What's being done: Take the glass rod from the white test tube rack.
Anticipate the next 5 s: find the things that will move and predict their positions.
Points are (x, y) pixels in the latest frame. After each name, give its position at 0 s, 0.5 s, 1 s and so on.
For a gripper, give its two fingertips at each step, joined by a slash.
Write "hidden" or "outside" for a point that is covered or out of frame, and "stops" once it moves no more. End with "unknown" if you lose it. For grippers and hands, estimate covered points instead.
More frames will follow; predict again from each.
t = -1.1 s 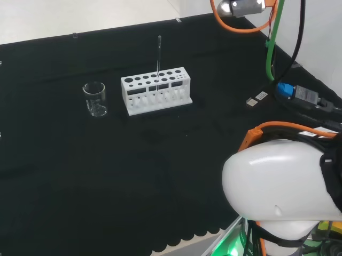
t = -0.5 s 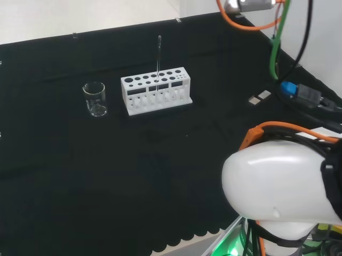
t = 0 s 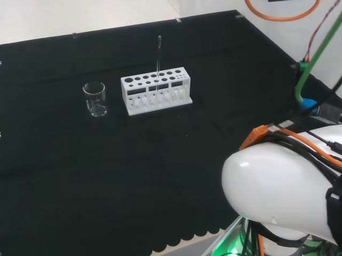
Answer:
robot gripper: outside outside outside outside outside outside (151, 10)/(150, 3) (151, 13)/(150, 5) (149, 19)/(149, 11) (148, 29)/(148, 22) (149, 40)/(149, 33)

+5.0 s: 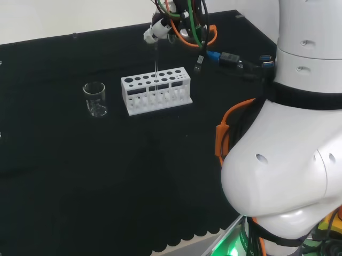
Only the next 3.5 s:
clear glass rod: (156, 69) (154, 70) (154, 70) (154, 70) (154, 70) (153, 69) (151, 56) (149, 42)
robot gripper: (149, 40)/(149, 33) (148, 47)/(149, 39) (154, 51)/(153, 43) (150, 53)/(151, 44) (150, 50)/(148, 44) (151, 50)/(147, 46) (151, 34)/(147, 30) (152, 19)/(147, 15)

